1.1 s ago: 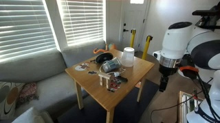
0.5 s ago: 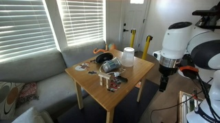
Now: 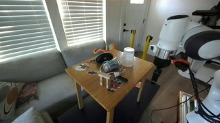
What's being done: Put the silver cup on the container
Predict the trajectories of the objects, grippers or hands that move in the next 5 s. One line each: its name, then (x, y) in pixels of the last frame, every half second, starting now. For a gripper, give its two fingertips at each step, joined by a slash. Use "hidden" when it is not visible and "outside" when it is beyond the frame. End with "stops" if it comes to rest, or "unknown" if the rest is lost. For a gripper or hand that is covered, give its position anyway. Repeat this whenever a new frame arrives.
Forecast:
silver cup: (112, 65) (112, 65) (112, 65) (112, 65) (112, 65) (112, 65) (111, 65) (109, 62) (113, 58) (120, 52) (124, 49)
gripper: (156, 75)/(153, 83) (141, 65)/(136, 69) (139, 64)/(133, 68) (132, 60)/(127, 63) (126, 60)/(120, 61) (121, 62)/(115, 63) (115, 63)/(111, 63) (111, 61)/(110, 61) (112, 59)/(111, 59) (122, 52)/(122, 52) (125, 48)/(125, 49)

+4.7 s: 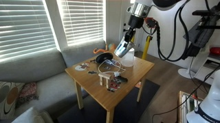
silver cup: (124, 48) (124, 49) (128, 44) (131, 40) (130, 39) (131, 39) (131, 40) stops
gripper: (125, 47)/(125, 47) (125, 49)/(125, 49) (133, 43)/(133, 43) (130, 39)/(130, 39) (132, 38)/(131, 39) (132, 39)/(132, 40) (131, 41)/(131, 41) (131, 40)/(131, 42) (132, 34)/(130, 39) (134, 22)/(131, 29) (140, 26)/(139, 31)

